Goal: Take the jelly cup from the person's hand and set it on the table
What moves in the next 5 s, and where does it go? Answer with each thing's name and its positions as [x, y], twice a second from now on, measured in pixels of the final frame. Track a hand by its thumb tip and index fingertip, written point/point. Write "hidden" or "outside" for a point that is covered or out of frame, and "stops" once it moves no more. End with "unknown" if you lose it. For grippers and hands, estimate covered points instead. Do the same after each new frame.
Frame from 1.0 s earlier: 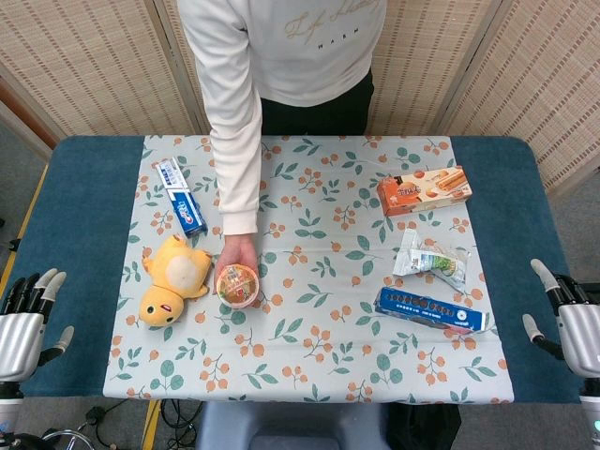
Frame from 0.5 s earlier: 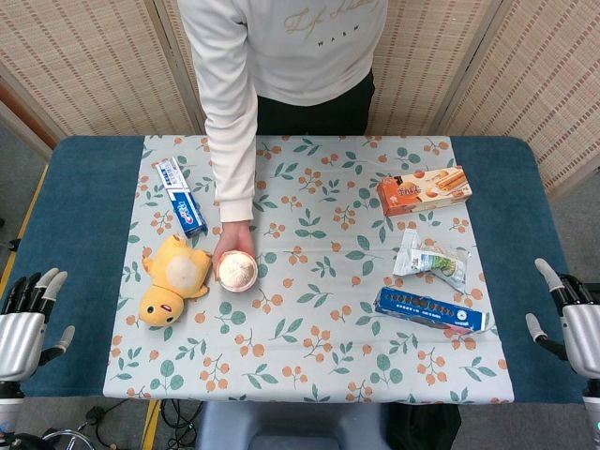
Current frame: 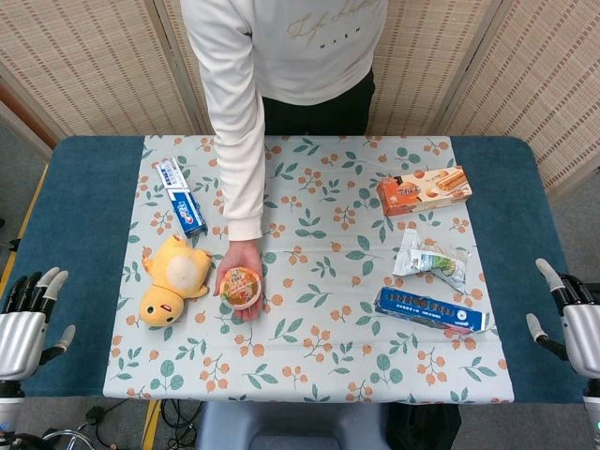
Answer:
orange jelly cup: [240, 288] [240, 288] [239, 286] [238, 283] [239, 284] [238, 284] [231, 284] [221, 306] [222, 334] [220, 333] [217, 326]
left robot hand: [73, 327]/[67, 272] [101, 317]/[103, 264] [158, 308]/[179, 259] [200, 308]/[233, 267] [225, 299]/[260, 262] [228, 303]/[259, 268] [222, 302]/[247, 271] [212, 324]/[238, 296] [214, 351]/[240, 324] [214, 350]/[242, 323] [205, 339]/[238, 308]
right robot hand: [530, 315]/[539, 261] [536, 311]/[546, 255] [539, 306]/[549, 250] [543, 307]/[553, 250] [546, 307]/[556, 251] [553, 310]/[566, 253] stops
person's hand: [216, 294]/[237, 316] [205, 288]/[234, 318] [205, 286]/[233, 317] [206, 284]/[230, 315] [206, 283]/[229, 314] [205, 283]/[230, 314] [205, 283]/[229, 314] [203, 284]/[230, 312] [203, 284]/[232, 309] [204, 281]/[234, 308] [207, 279]/[236, 304]

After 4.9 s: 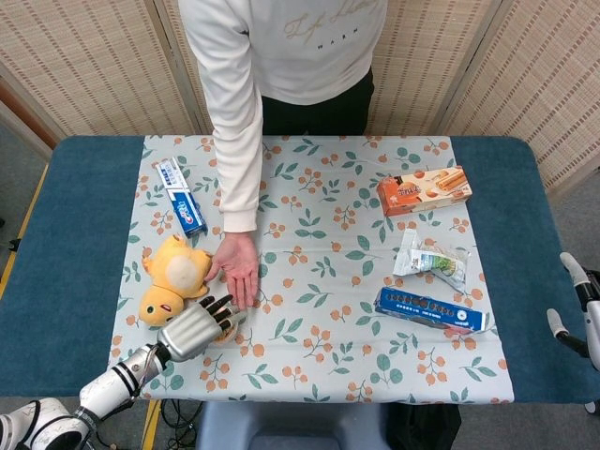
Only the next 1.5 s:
left robot hand: [212, 344]/[245, 316] [170, 319]/[199, 275] [106, 303]/[112, 249] [75, 320]/[68, 264]
right robot hand: [550, 310]/[563, 254] [547, 310]/[559, 253] [540, 313]/[549, 257] [531, 322]/[540, 266]
person's hand: [206, 279]/[234, 305] [208, 278]/[239, 301] [206, 277]/[235, 303] [195, 274]/[223, 301]

